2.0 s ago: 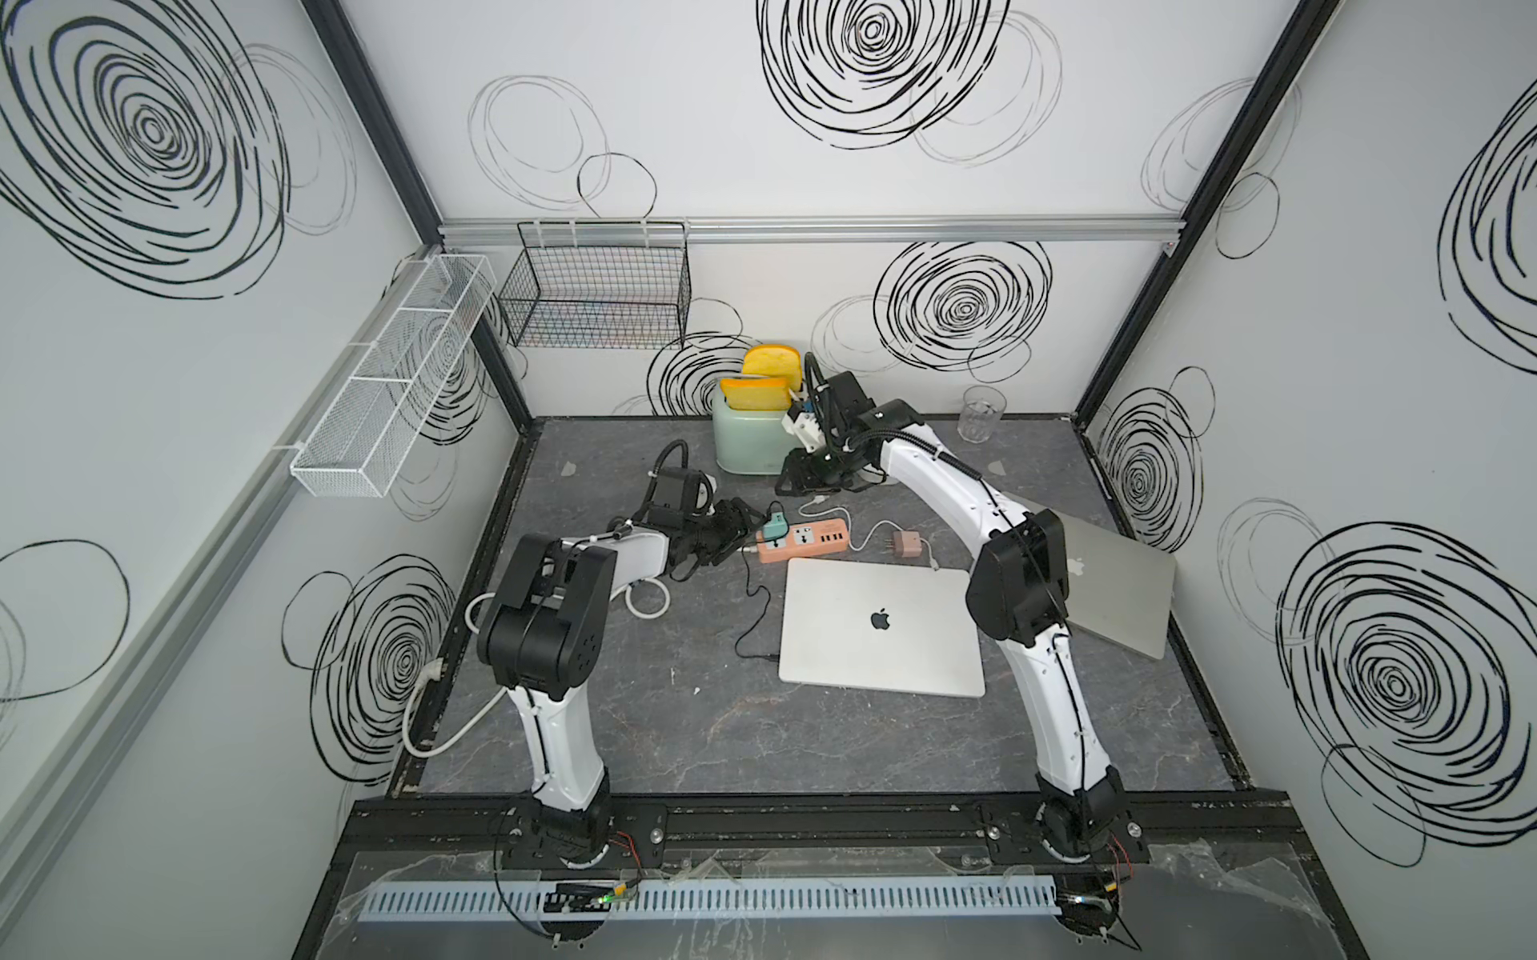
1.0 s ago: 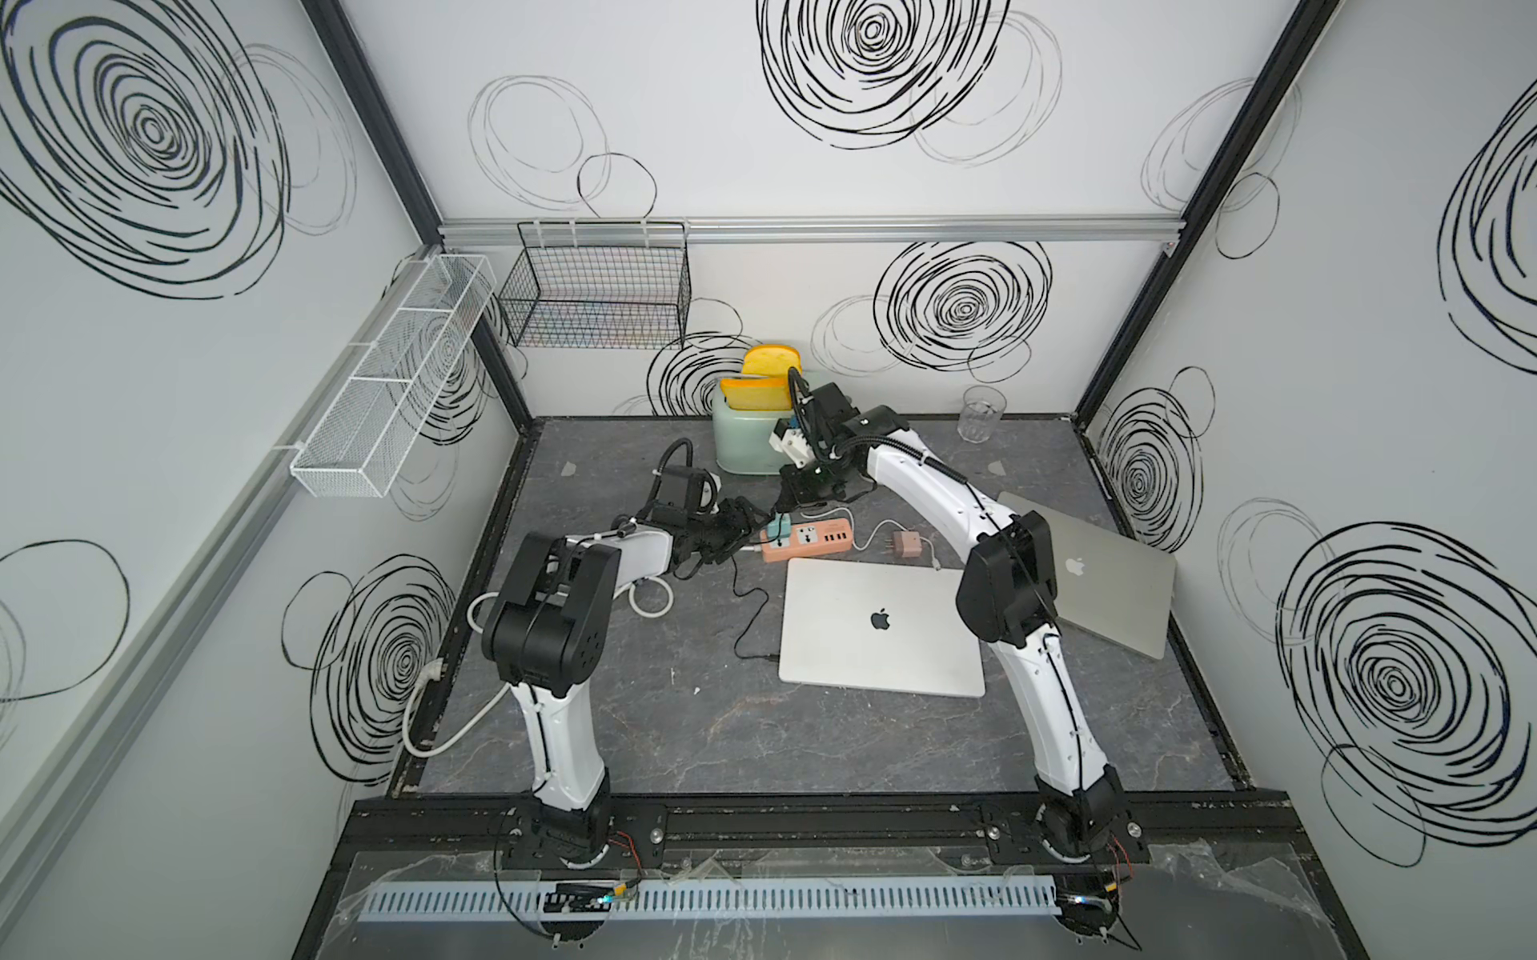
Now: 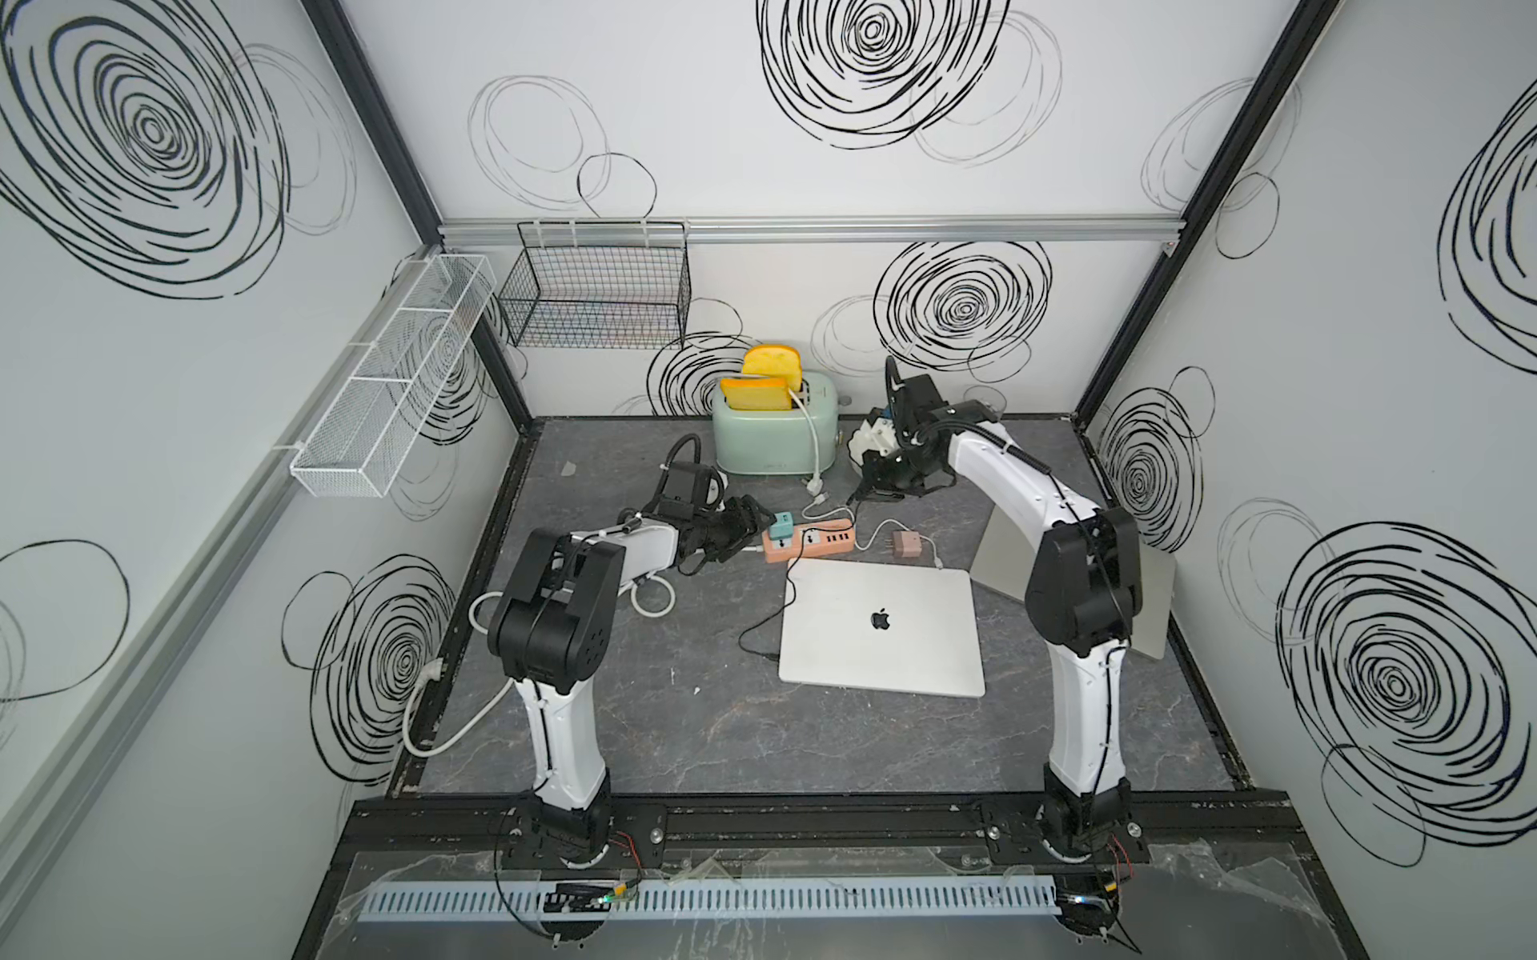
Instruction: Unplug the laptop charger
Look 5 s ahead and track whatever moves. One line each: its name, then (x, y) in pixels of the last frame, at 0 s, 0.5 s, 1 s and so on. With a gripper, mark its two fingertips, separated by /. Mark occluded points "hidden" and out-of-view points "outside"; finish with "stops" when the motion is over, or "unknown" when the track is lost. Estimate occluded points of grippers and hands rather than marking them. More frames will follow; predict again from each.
robot's left gripper: (753, 538)/(777, 520) (752, 540)/(777, 520) (751, 540)/(782, 520) (733, 539)/(768, 524) (715, 670)/(751, 656) (727, 665)/(755, 651) (743, 653)/(760, 644) (749, 650)/(752, 648) (737, 641)/(739, 640) (720, 620)/(750, 609) (703, 595)/(734, 572)
robot's right gripper: (855, 498)/(857, 498) (879, 510)/(880, 510) (880, 529)/(892, 532) (855, 528)/(884, 529) (807, 637)/(834, 634) (790, 654)/(819, 646) (790, 648)/(820, 639) (797, 643)/(828, 636) (803, 639)/(833, 635) (789, 514)/(824, 510) (773, 519)/(810, 519)

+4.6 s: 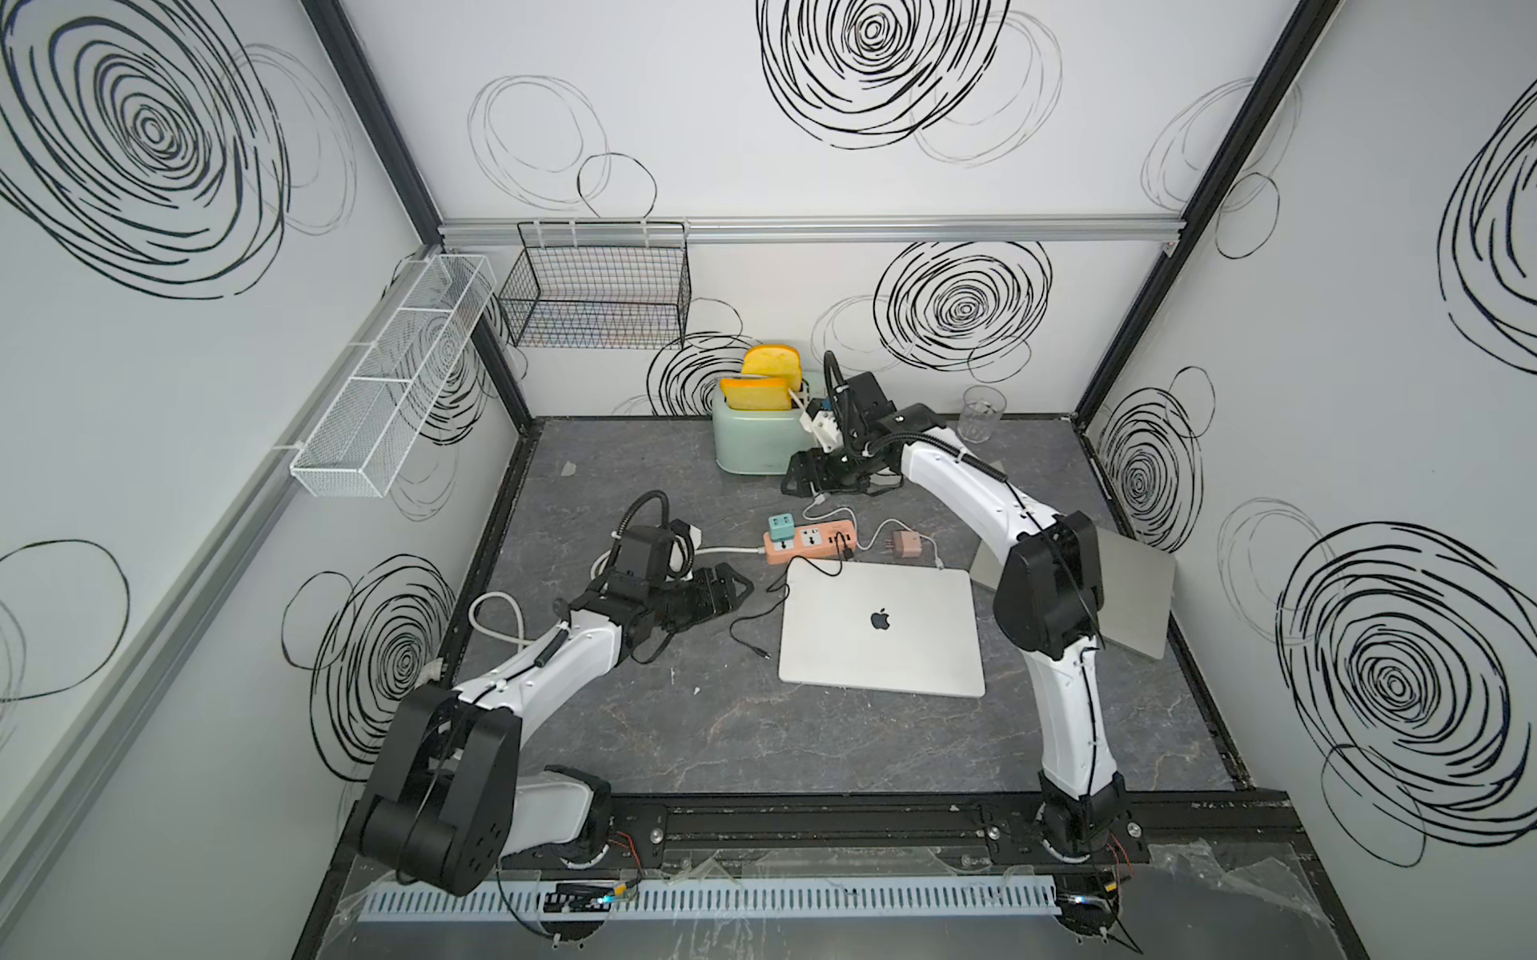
robot's left gripper: (716, 602)/(751, 587) (701, 590)/(730, 567) (705, 582)/(732, 558) (715, 584)/(744, 560) (738, 573)/(760, 547) (756, 561)/(772, 541) (761, 555)/(770, 542) (757, 553)/(767, 541) (754, 550)/(764, 538) stops
robot's right gripper: (782, 491)/(819, 489) (768, 516)/(805, 516) (765, 529)/(792, 525) (773, 527)/(795, 523) (773, 524)/(793, 522) (767, 524)/(787, 524) (766, 522)/(786, 523) (766, 518)/(786, 519) (763, 514)/(783, 514) (742, 504)/(761, 505) (787, 501)/(806, 502)

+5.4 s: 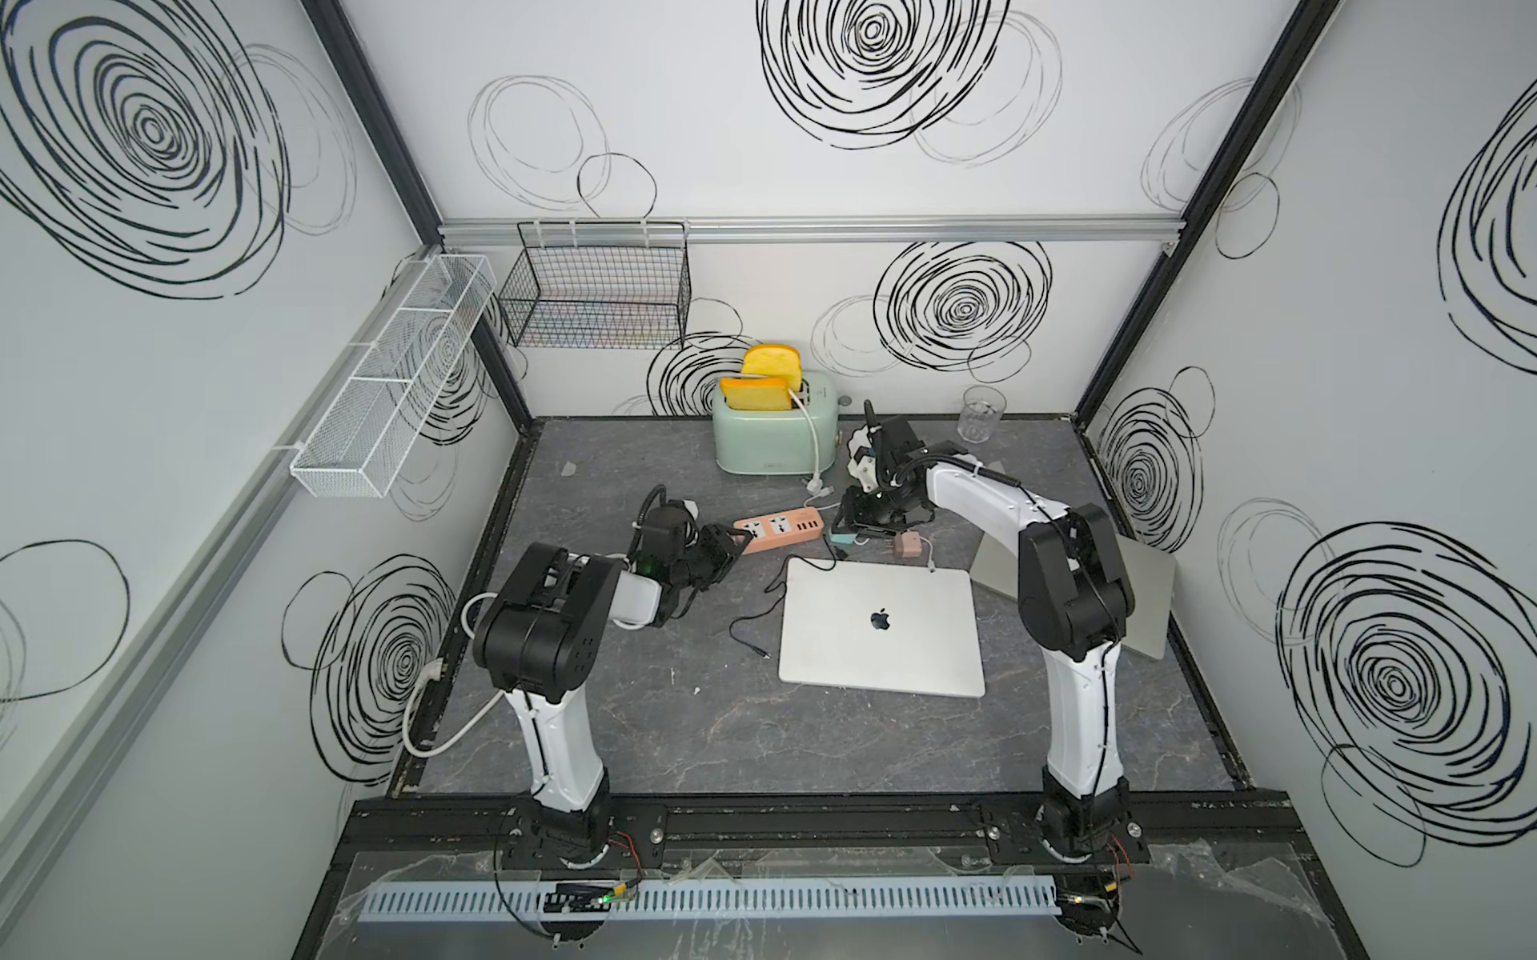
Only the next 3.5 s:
robot's left gripper: (739, 551)/(748, 539) (721, 569)/(743, 543) (703, 590)/(738, 559) (678, 571)/(723, 555) (620, 560)/(663, 538) (588, 542)/(643, 529) (602, 546)/(661, 545) (601, 542)/(660, 541)
robot's right gripper: (833, 531)/(852, 534) (825, 533)/(843, 538) (823, 529)/(855, 536) (851, 473)/(899, 475) (964, 511)/(1024, 514) (976, 550)/(1032, 546) stops

